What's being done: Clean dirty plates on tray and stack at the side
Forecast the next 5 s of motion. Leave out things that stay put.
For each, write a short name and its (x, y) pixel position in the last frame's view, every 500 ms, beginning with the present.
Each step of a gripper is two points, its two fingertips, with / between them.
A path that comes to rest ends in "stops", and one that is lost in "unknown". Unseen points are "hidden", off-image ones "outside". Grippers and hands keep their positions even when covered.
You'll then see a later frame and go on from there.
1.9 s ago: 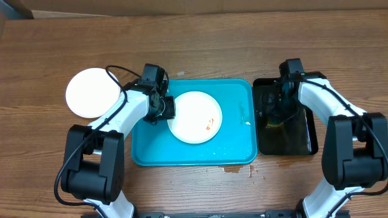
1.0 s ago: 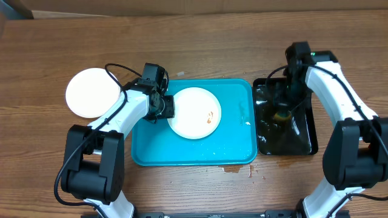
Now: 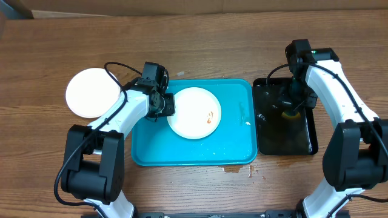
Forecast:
green and yellow sponge: (291, 113) (290, 113) (288, 114) (272, 110) (253, 105) (236, 103) (226, 107) (217, 111) (214, 113) stops
robot's right gripper: (293, 108)/(293, 108) (292, 108)/(293, 108) (293, 109)/(293, 109) (289, 109)/(289, 109) (282, 102)/(282, 102) (227, 97)/(227, 97) (215, 104)/(217, 103) (211, 108)/(223, 104) (210, 104)/(221, 101) (215, 104)/(215, 104) (212, 107)/(213, 107)

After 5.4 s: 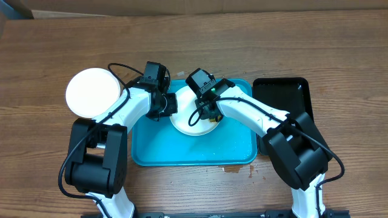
white plate: (195, 110) (196, 110) (196, 110) (196, 110) (196, 110) (196, 110) (201, 117) (200, 101) (216, 82) (258, 96) (272, 101)
green and yellow sponge: (214, 116) (209, 106) (204, 97) (252, 93) (272, 108) (281, 112) (281, 111) (281, 111) (281, 111) (281, 111) hidden
robot's left gripper: (171, 111)/(171, 111) (171, 111)/(171, 111) (171, 111)/(171, 111) (169, 111)/(173, 111) (168, 111)/(174, 110) (164, 111)/(179, 109) (176, 117)/(176, 117) (173, 100)/(173, 100) (191, 80)/(191, 80) (231, 87)/(231, 87) (253, 93)/(253, 93)
robot's right gripper: (213, 109)/(213, 109) (210, 111)/(210, 111) (192, 109)/(192, 109) (257, 93)/(257, 93) (274, 109)/(290, 112) (297, 79)/(325, 89) (305, 78)/(334, 90) stops

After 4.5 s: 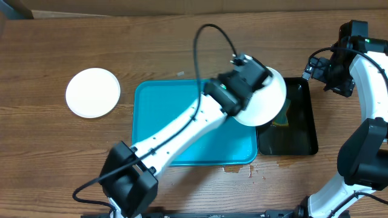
white plate: (258, 96) (272, 101) (283, 106) (277, 108) (271, 110) (200, 77) (121, 71) (96, 83) (92, 89) (93, 92) (93, 93)
robot's left gripper: (231, 87)/(231, 87) (253, 93)/(253, 93) (263, 96)/(263, 96) (263, 92)/(263, 92) (244, 94)/(244, 94) (176, 75)/(176, 75) (91, 84)/(91, 84) (73, 104)/(73, 104) (72, 107)/(73, 106) (83, 110)/(94, 93) (150, 99)/(150, 99)

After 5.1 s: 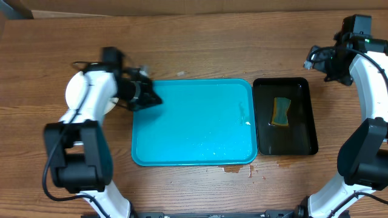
robot's left gripper: (163, 102)/(163, 102) (205, 114)/(206, 114) (209, 114)/(211, 115) (208, 114)/(210, 114) (208, 114)/(210, 114) (208, 114)/(210, 114) (204, 108)/(213, 110) (178, 96)/(178, 96) (158, 99)/(158, 99) stops
robot's right gripper: (308, 63)/(336, 75) (300, 64)/(314, 71) (321, 79)/(321, 79) (314, 92)/(314, 92) (311, 96)/(311, 96) (308, 93)/(313, 97) (313, 66)/(330, 79) (262, 88)/(262, 88) (232, 132)/(232, 132) (245, 150)/(245, 150) (249, 154)/(249, 154)

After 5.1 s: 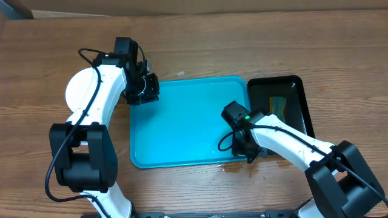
robot's left gripper: (157, 99)/(157, 99) (157, 99)/(157, 99) (142, 101)/(145, 100) (133, 97)/(159, 88) stops
robot's right gripper: (249, 155)/(249, 155) (251, 157)/(251, 157) (251, 114)/(256, 115) (277, 84)/(306, 97) (277, 84)/(306, 96) (281, 77)/(311, 90) (333, 109)/(376, 112) (345, 122)/(382, 125) (307, 114)/(340, 113) (294, 116)/(323, 117) (280, 124)/(312, 121)

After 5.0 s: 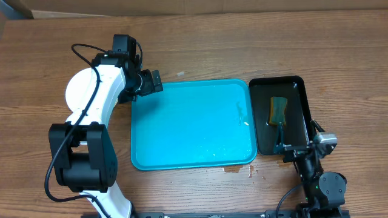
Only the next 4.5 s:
robot's left gripper: (133, 97)/(160, 88) (134, 97)/(160, 88) (134, 97)/(160, 88) (135, 95)/(162, 87) (118, 75)/(154, 72) (112, 117)/(145, 113) (95, 110)/(132, 116) (106, 118)/(139, 122) (117, 126)/(146, 126) (117, 128)/(148, 129)

